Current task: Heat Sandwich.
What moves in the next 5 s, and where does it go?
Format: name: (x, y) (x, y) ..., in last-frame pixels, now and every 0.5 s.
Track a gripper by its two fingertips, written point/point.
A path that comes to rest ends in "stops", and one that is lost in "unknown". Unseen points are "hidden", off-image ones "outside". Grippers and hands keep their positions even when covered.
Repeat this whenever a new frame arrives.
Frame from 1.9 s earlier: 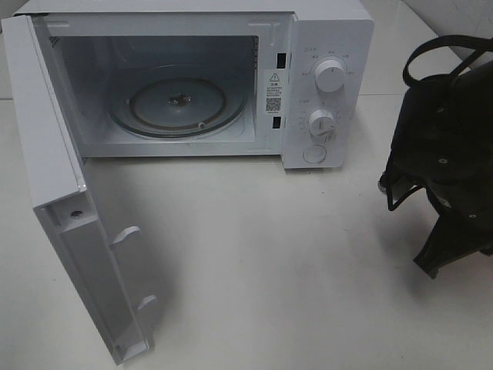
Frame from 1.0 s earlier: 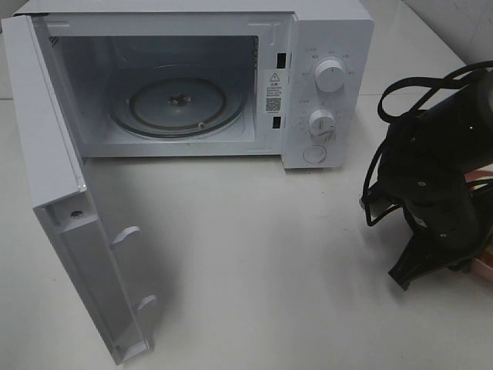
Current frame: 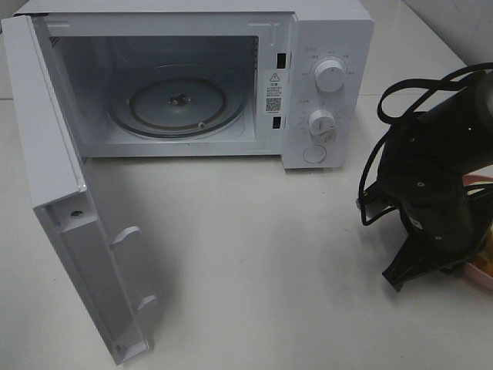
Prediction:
right gripper: (445, 269)/(454, 254) (435, 260)/(453, 249) (424, 251)/(451, 243) (425, 233)/(460, 231) (433, 217)/(471, 220) outside outside outside outside outside outside

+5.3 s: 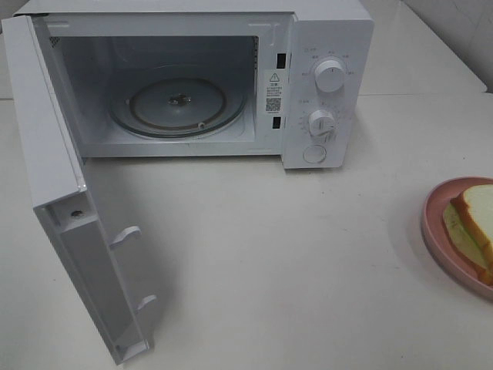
white microwave door: (69, 189) (69, 189) (69, 189) (69, 189) (69, 189) (69, 189) (69, 189) (141, 139) (162, 100) stops
left gripper: outside outside outside outside outside outside (20, 137)/(24, 180) (92, 122)/(93, 167) (148, 98)/(162, 136) (202, 83)/(225, 117) (226, 88)/(249, 115)

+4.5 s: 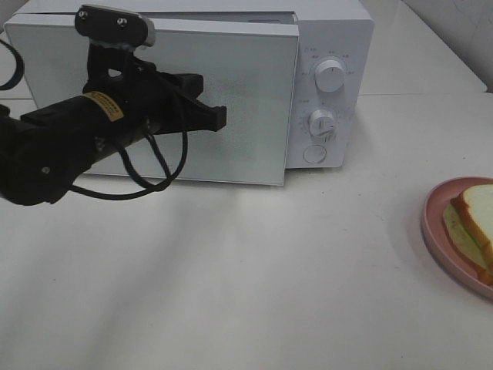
left gripper: (202, 83)/(225, 117) (226, 88)/(249, 115) (251, 93)/(272, 112) (266, 96)/(287, 111) (263, 90)/(282, 102) (265, 91)/(278, 99) (255, 168)/(262, 180) (140, 182)/(140, 197) outside outside outside

